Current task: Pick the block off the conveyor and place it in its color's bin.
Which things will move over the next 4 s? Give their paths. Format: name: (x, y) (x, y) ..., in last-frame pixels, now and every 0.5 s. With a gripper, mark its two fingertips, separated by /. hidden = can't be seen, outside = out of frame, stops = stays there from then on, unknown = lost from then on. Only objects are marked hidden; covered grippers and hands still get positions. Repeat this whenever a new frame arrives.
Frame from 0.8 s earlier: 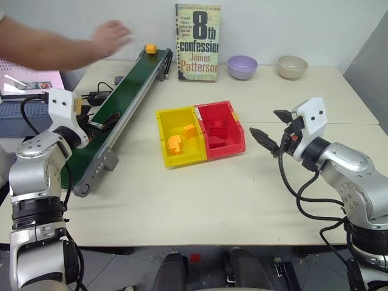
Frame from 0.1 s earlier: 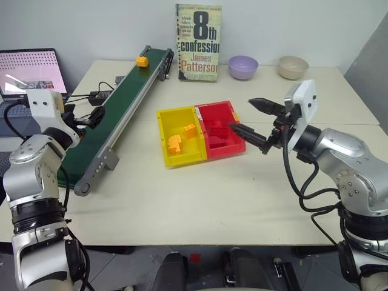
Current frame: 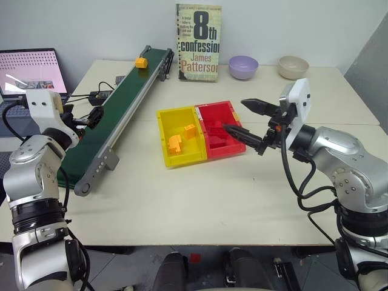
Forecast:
yellow-orange toy block: (141, 63) (132, 75) (121, 89) (109, 104) (96, 121) (92, 132) (143, 108) (160, 121) (176, 134)
left gripper: (102, 107)/(73, 105) (107, 110)/(78, 108) (110, 115)/(83, 113) (110, 118)/(84, 116) (110, 121)/(84, 119) (101, 122)/(89, 122) (159, 103)/(147, 97) (170, 114)/(159, 101) (181, 124)/(170, 105)
right gripper: (222, 126)/(241, 101) (210, 136)/(225, 109) (209, 139)/(223, 111) (209, 141)/(222, 112) (209, 140)/(223, 112) (210, 140)/(224, 112) (229, 159)/(245, 131) (230, 160)/(248, 133) (232, 161)/(251, 135)

